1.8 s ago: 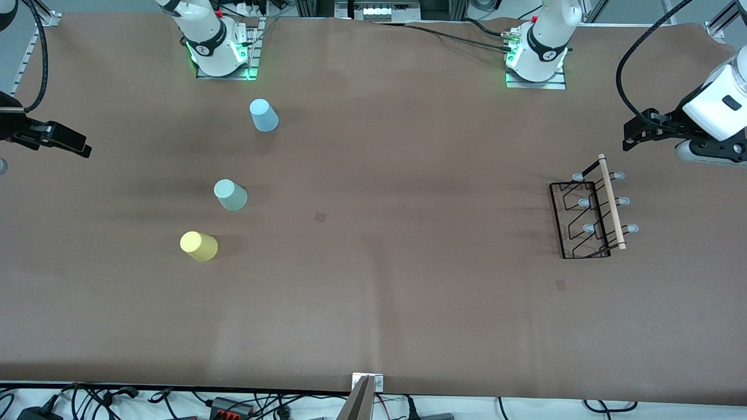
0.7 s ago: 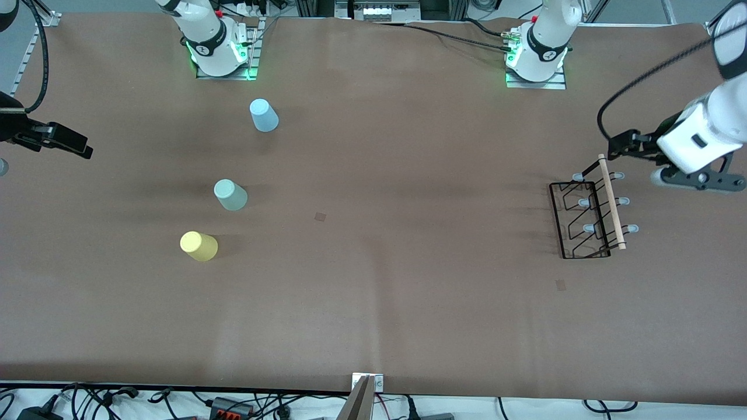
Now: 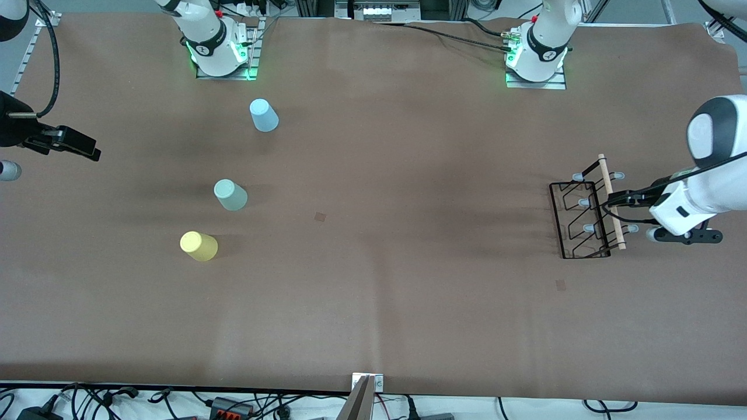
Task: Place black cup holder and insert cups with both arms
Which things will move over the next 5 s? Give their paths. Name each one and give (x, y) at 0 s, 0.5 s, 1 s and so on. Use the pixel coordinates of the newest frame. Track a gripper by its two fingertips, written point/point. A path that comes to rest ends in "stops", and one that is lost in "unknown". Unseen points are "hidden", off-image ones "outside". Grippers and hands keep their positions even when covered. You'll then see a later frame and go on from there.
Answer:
black wire cup holder with wooden handle: (591, 211) (591, 211) (591, 211) (591, 211) (588, 211) (518, 202) (434, 199) (411, 197) stops
robot's left gripper: (610, 202)/(647, 203) (599, 204)/(627, 205) (605, 201)/(622, 202) (606, 201)/(612, 201) (605, 200)/(612, 201) (533, 190)/(540, 191) (439, 181)/(445, 182) (409, 184)/(414, 184) (408, 188)/(421, 188) (443, 196)/(481, 201) (558, 186)/(603, 189)
robot's right gripper: (51, 151)/(97, 156) (53, 150)/(97, 156) (55, 149)/(100, 155) (67, 157)/(110, 162) (77, 153)/(120, 158) (115, 175)/(154, 178) (170, 195)/(205, 195) (194, 202)/(226, 201) (203, 196)/(235, 194) (206, 195)/(237, 193) (209, 192)/(239, 190)

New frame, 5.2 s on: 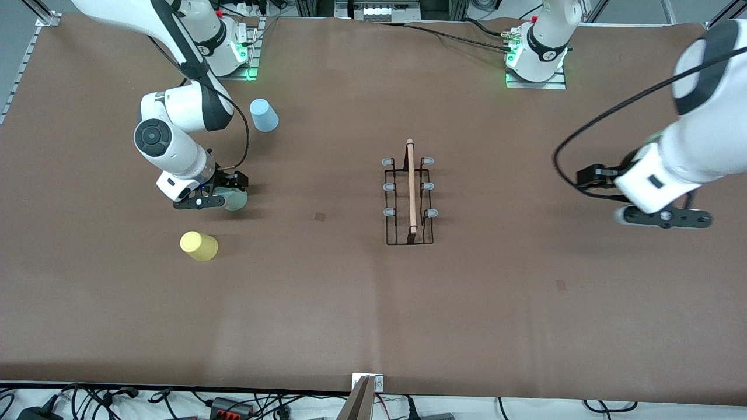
pale green cup: (230, 195) (230, 195) (232, 196) (230, 201) (256, 196) (313, 180) (344, 170) (363, 162) (382, 155) (388, 160) (388, 169)
robot's left gripper: (582, 186)/(628, 188) (607, 182)/(652, 185) (605, 165)/(652, 168) (608, 164)/(655, 167) (608, 165)/(655, 167) (612, 165)/(659, 167) stops
robot's right gripper: (211, 191)/(241, 189) (213, 191)/(241, 189) (216, 192)/(237, 190) (213, 198)/(234, 196) (220, 190)/(244, 191) (295, 169)/(319, 173) (342, 148)/(366, 154) (368, 137)/(391, 144) (375, 138)/(397, 144) (378, 145)/(399, 151) (373, 145)/(404, 154)

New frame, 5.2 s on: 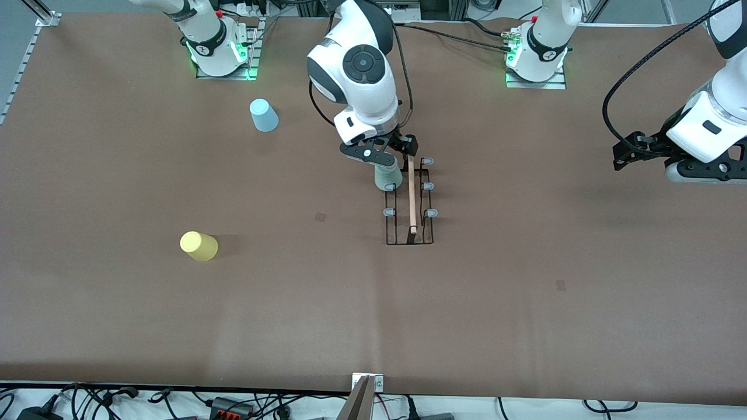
yellow cup: (198, 245) (198, 245) (198, 245) (198, 245) (198, 245) (198, 245) (198, 245) (196, 246) (196, 251) (229, 237) (287, 223)
robot's right gripper: (372, 148)/(405, 156) (313, 172)/(350, 179) (213, 214)/(249, 216) (166, 226)/(200, 227) (166, 231)/(198, 234) (172, 239)/(202, 242) (173, 243)/(203, 245) (179, 244)/(202, 246) (179, 249)/(201, 249) (206, 236)/(230, 236) (289, 209)/(314, 212)

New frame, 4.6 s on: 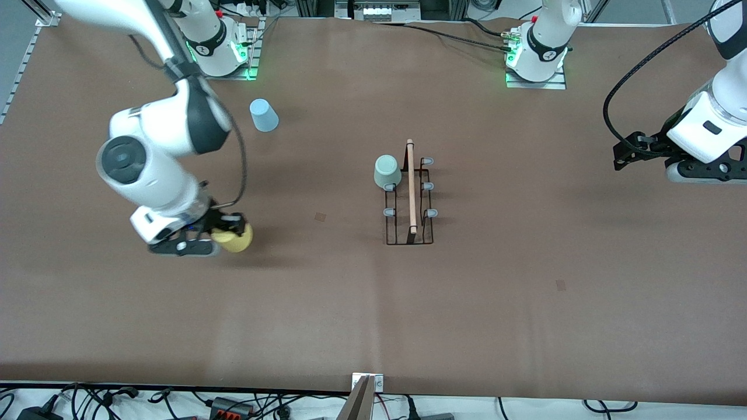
yellow cup: (232, 236) (293, 222) (355, 208) (386, 206) (389, 209) (392, 214) stops
robot's right gripper: (212, 234)/(237, 234) (296, 206)/(321, 209) (353, 195)/(378, 199) (367, 200)/(391, 204) (373, 203)/(398, 206) (374, 203)/(403, 207) (367, 205)/(402, 210) (259, 199)/(300, 203) (101, 177)/(143, 185) (40, 155)/(82, 168) (39, 143)/(83, 155)

